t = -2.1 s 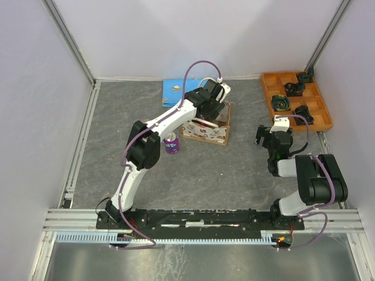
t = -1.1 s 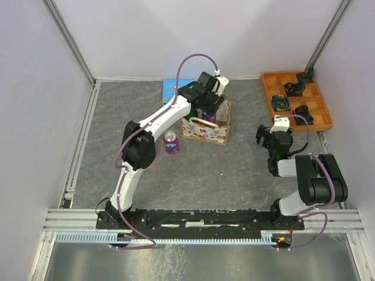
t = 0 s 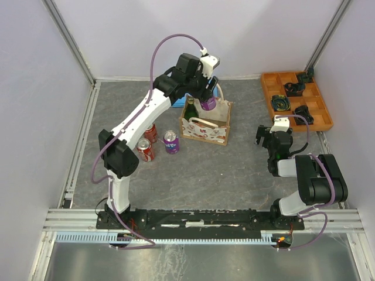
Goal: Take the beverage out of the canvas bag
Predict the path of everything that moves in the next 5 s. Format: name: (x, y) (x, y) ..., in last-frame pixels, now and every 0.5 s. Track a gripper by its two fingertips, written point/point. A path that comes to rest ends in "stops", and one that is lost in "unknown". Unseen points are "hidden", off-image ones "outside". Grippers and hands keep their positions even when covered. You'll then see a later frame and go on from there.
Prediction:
purple soda can: (207, 100) (192, 101) (177, 124) (188, 145) (190, 151) stops
robot's left gripper: (200, 87)/(212, 96) (177, 83)/(191, 93) (169, 114)/(181, 124) (183, 132)/(192, 143) (186, 139)/(195, 149) (186, 139)/(194, 150) (186, 137)/(197, 150) (187, 95)/(201, 110) (174, 87)/(188, 97) (185, 84)/(198, 97) (189, 87)/(200, 100)

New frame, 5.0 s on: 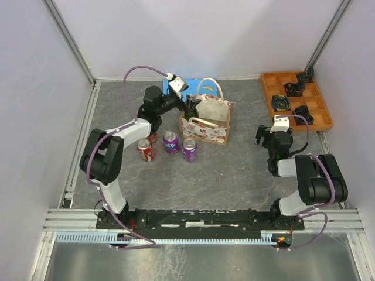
green glass bottle: (191, 112) (191, 112) (191, 112) (191, 112) (191, 112) (193, 108) (196, 100) (191, 91) (176, 91) (164, 133) (162, 156)
robot's left gripper: (189, 87)/(200, 100) (190, 87)/(200, 98) (192, 89)/(201, 99) (193, 95)/(201, 104) (194, 97)/(200, 103) (196, 97)/(199, 100) (200, 79)/(203, 82) (198, 73)/(201, 77) (177, 64)/(182, 69) (166, 119)/(170, 122) (164, 137)/(169, 140)

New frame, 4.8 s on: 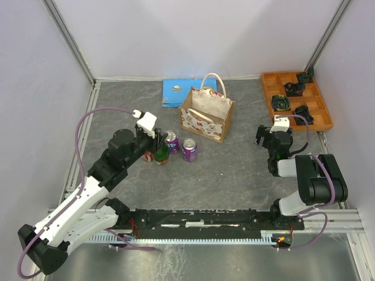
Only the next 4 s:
green glass bottle: (161, 150) (164, 162) (167, 161) stops
robot's left gripper: (162, 129)/(167, 133) (166, 141)/(170, 144) (169, 138)/(173, 141) (165, 143)/(170, 145) (159, 139)/(174, 146) (149, 109)/(168, 113) (112, 104)/(131, 99) (101, 110)/(118, 101) (93, 117)/(110, 106)

